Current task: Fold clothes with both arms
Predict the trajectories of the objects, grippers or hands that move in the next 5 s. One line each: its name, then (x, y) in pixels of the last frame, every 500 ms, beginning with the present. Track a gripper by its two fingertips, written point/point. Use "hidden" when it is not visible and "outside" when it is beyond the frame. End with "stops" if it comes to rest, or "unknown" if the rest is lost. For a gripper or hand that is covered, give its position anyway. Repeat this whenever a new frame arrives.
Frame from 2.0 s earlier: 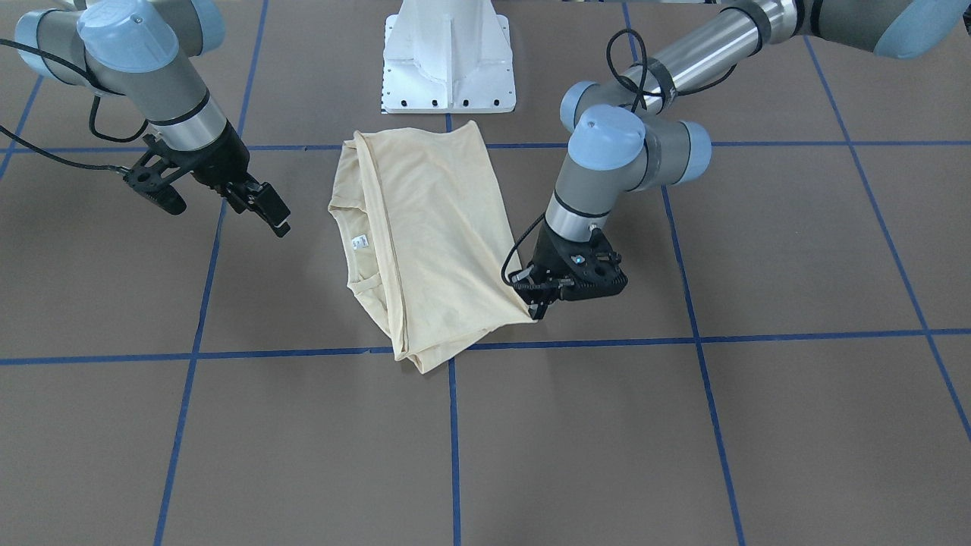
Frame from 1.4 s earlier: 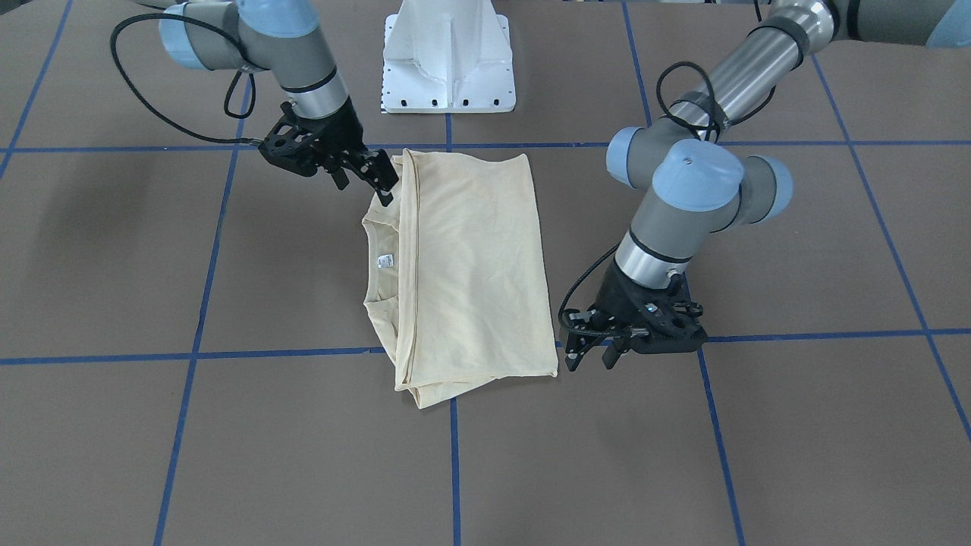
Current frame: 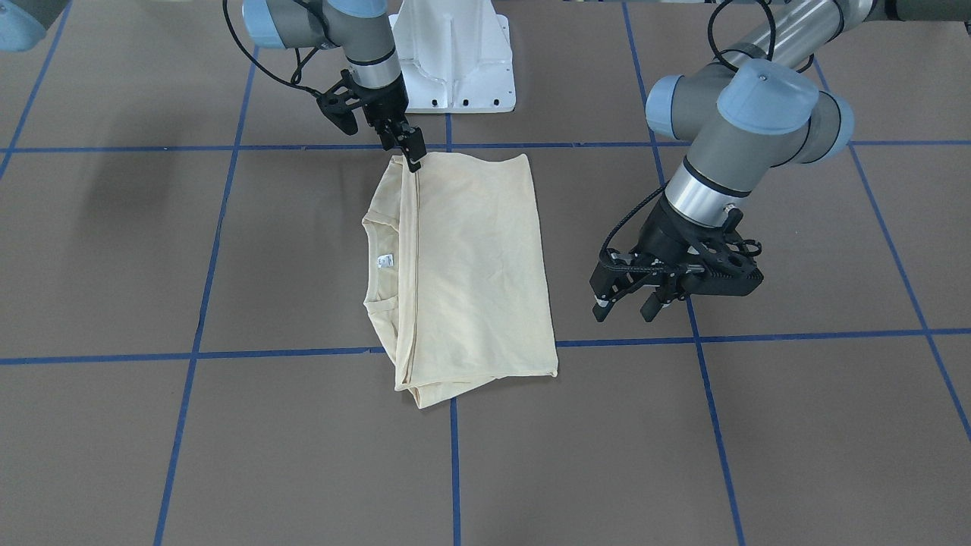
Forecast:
robot's left gripper: (643, 319)/(598, 318) (643, 317)/(598, 317) (642, 317)/(597, 316) (641, 308)/(596, 307) (625, 285)/(582, 285) (570, 213)/(534, 217) (541, 165)/(513, 174) (526, 146)/(503, 153) (522, 143)/(503, 149) stops
robot's right gripper: (416, 171)/(390, 151) (410, 170)/(394, 156) (402, 165)/(401, 165) (401, 164)/(399, 163) (396, 158)/(395, 157) (395, 152)/(394, 151) stops

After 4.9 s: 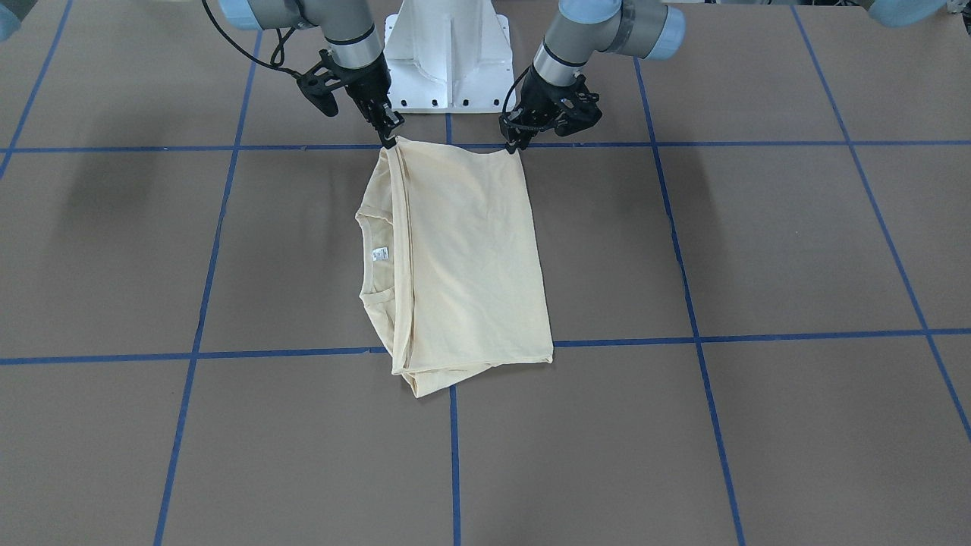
cream T-shirt: (457, 262) (455, 253) (454, 246) (459, 262) (463, 278) (466, 291) (466, 297) (465, 303) stops
robot's left gripper: (520, 148)/(507, 153) (509, 147)/(509, 147) (511, 110)/(510, 110) (525, 132)/(525, 132) (546, 232)/(546, 232) (559, 298)/(558, 298) (567, 327)/(566, 327) (579, 344)/(568, 348) (646, 363)/(614, 368) (759, 344)/(719, 337) (924, 325)/(876, 310)
robot's right gripper: (391, 148)/(389, 147) (391, 147)/(390, 146) (381, 130)/(380, 129) (371, 158)/(370, 157) (374, 245)/(373, 244) (389, 330)/(387, 329) (393, 367)/(391, 365) (406, 390)/(383, 369) (352, 427)/(305, 389) (179, 420)/(124, 393) outside

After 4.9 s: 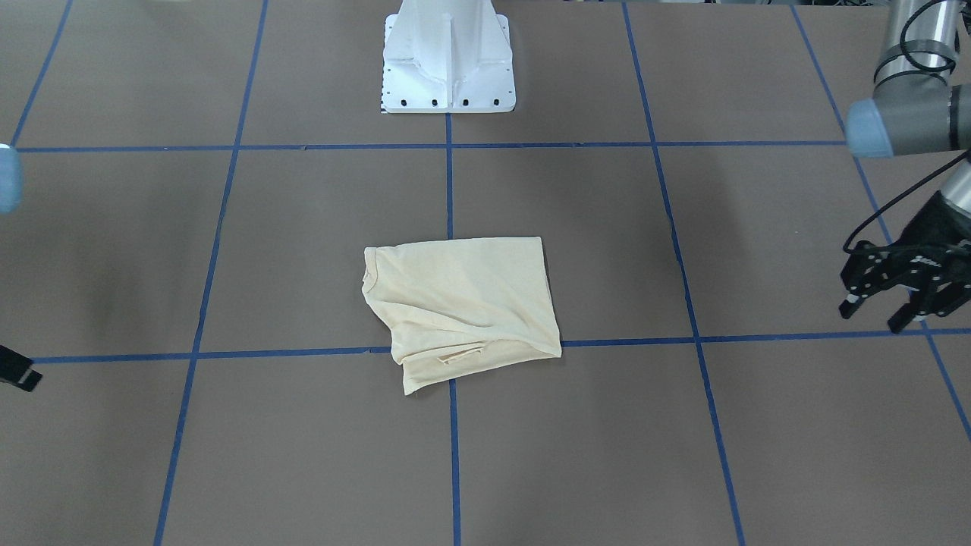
robot's left gripper: (885, 330)/(840, 317) outside outside outside outside outside outside outside stops
robot's right gripper: (35, 384)/outside outside outside outside outside outside outside outside outside outside outside

